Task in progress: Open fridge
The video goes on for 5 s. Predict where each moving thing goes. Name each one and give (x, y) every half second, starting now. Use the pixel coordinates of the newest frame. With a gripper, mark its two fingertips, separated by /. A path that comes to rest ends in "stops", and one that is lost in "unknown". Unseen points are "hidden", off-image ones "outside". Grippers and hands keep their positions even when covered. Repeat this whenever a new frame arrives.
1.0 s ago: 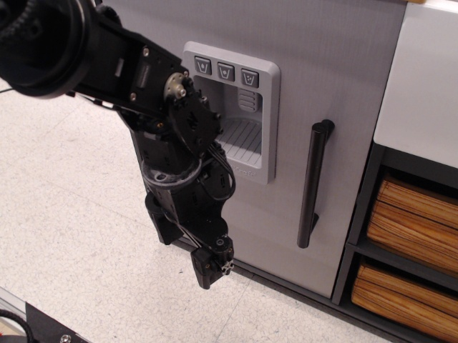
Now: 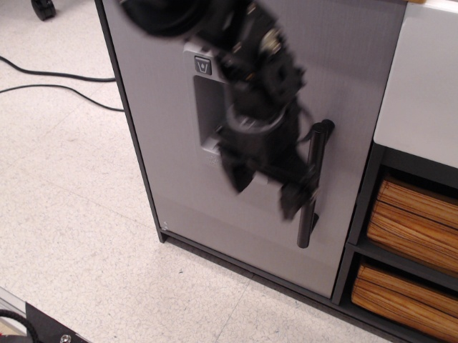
grey toy fridge door: (247, 129) (247, 129) (247, 129) (244, 131) (229, 144) (224, 149) (224, 149) (224, 149) (224, 149) (218, 152) (207, 158)
black robot gripper: (238, 193)/(288, 220) (270, 153)/(323, 174) (292, 138)/(335, 153) (296, 150)/(320, 158) (254, 179)/(282, 195) (232, 215)/(275, 248) (262, 263)/(311, 307) (321, 269)/(374, 310) (348, 251)/(403, 289) (323, 221)/(378, 253) (295, 211)/(348, 241)

